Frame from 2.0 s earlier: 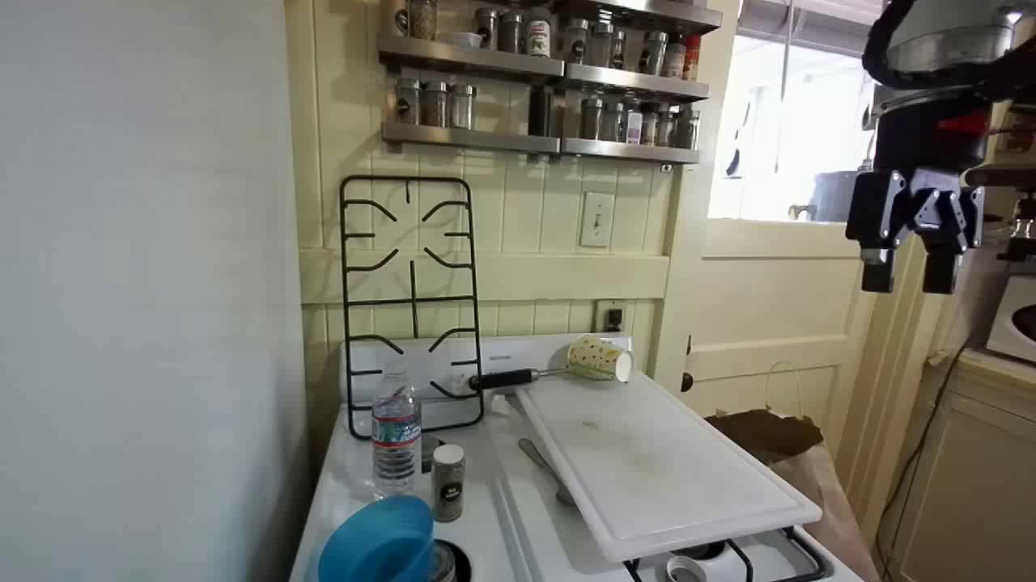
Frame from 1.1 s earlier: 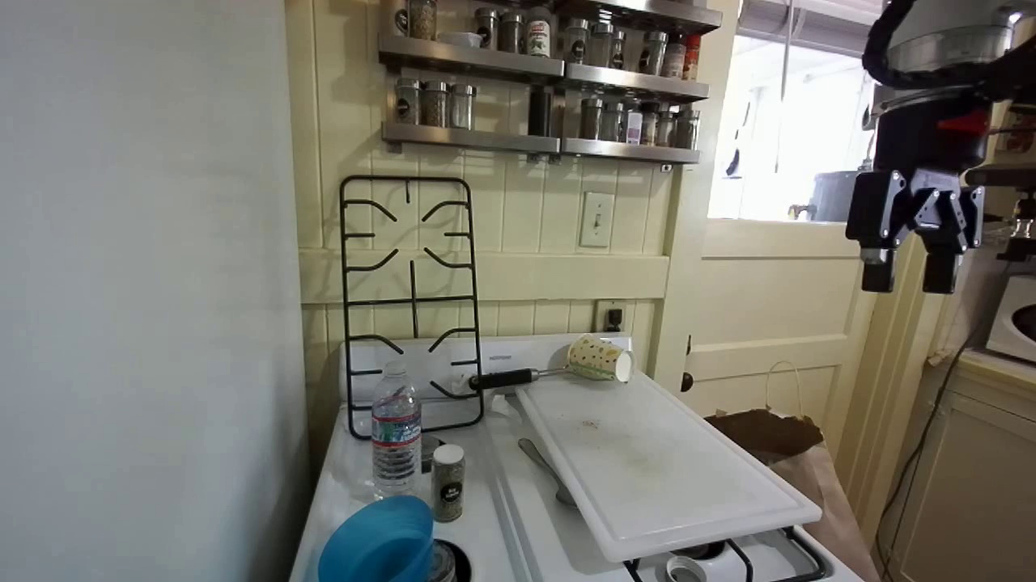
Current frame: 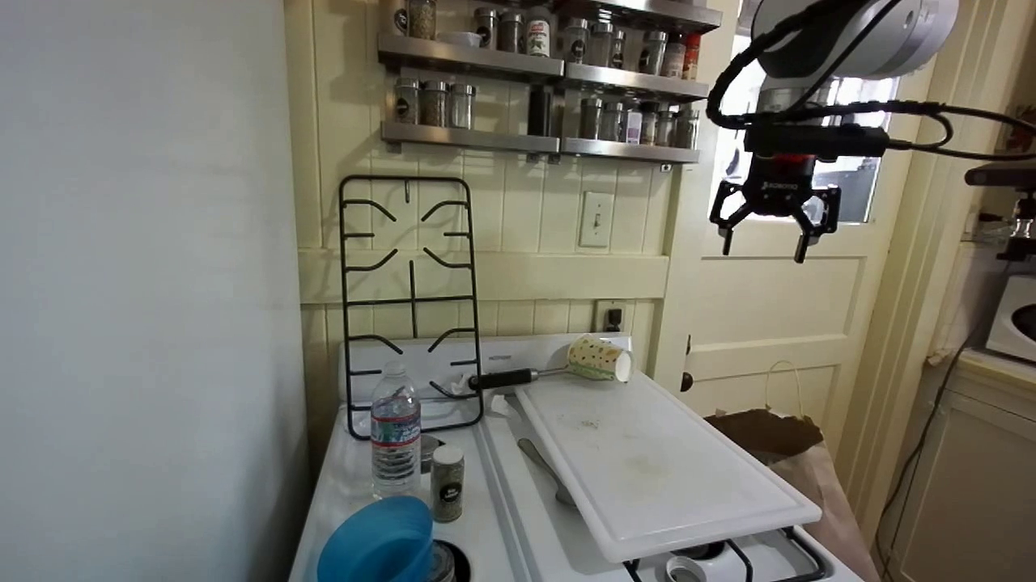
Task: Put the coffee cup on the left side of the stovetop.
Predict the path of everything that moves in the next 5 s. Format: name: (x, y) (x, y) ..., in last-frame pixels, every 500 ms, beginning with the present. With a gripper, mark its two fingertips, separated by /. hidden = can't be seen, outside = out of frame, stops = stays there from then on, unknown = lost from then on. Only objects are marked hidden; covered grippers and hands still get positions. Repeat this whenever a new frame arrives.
gripper: (797, 262)/(730, 255) (800, 263)/(731, 256) (723, 253)/(669, 244) (700, 284)/(661, 276) (693, 281)/(654, 273) (626, 298)/(594, 284) (604, 312)/(573, 300) (589, 320)/(558, 310) (593, 320)/(562, 309) (594, 342)/(561, 332) (600, 356)/(568, 346)

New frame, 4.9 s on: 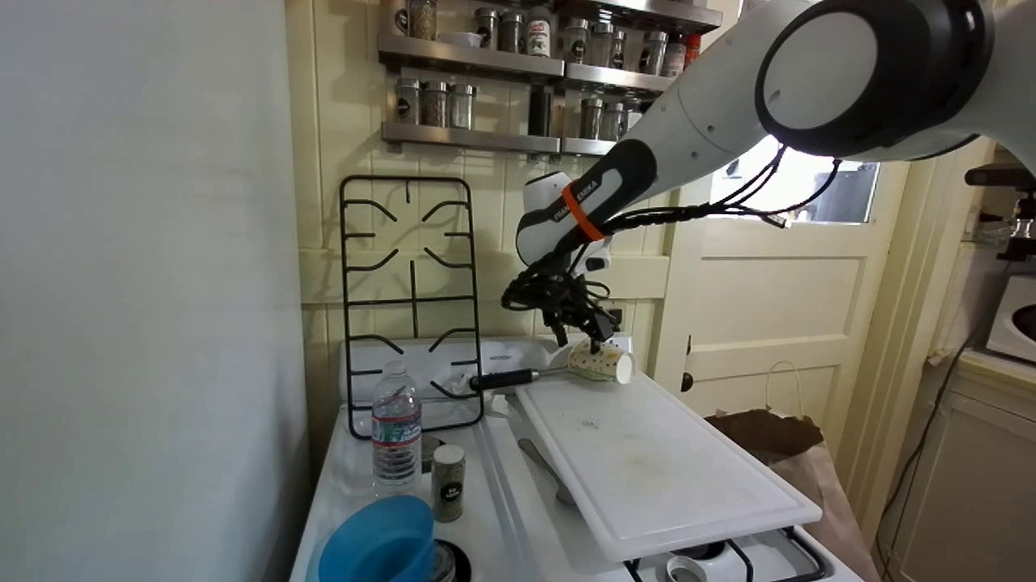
polka-dot paper coffee cup: (599, 362) (616, 363) (638, 370) (645, 377) (646, 378) (646, 376) (647, 375) (649, 375) (650, 375) (622, 361) (584, 341)
potato masher with black handle: (542, 373) (561, 369) stops
gripper: (598, 355)/(566, 345) (620, 361)/(584, 353) (637, 353)/(615, 350) (634, 334)/(634, 334) (631, 325)/(620, 324) (625, 325)/(587, 327) (654, 337)/(610, 354) (659, 341)/(619, 360) (655, 349)/(630, 361) (649, 352)/(646, 354) (606, 311)/(603, 311)

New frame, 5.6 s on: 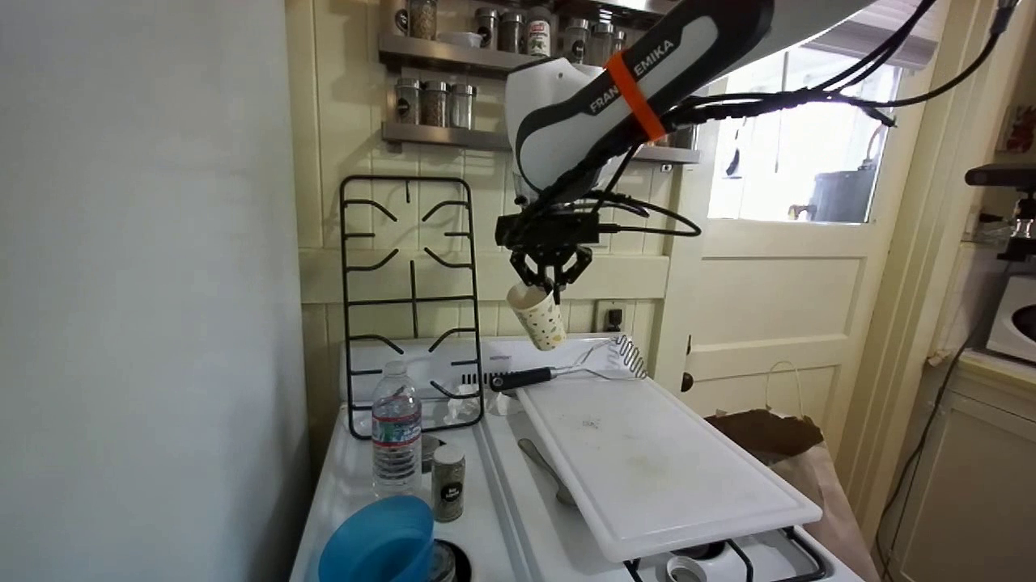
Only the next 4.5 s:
polka-dot paper coffee cup: (537, 317) (521, 330) (503, 343) (480, 361) (474, 378) (461, 404) (447, 428) (447, 438) stops
gripper: (557, 300)/(553, 300) (539, 327)/(535, 327) (527, 326)/(523, 326) (502, 349)/(499, 349) (501, 358)/(497, 358) (486, 381)/(482, 381) (468, 410)/(464, 411) (469, 423)/(465, 424) (490, 432)/(476, 435) (498, 386)/(460, 392)

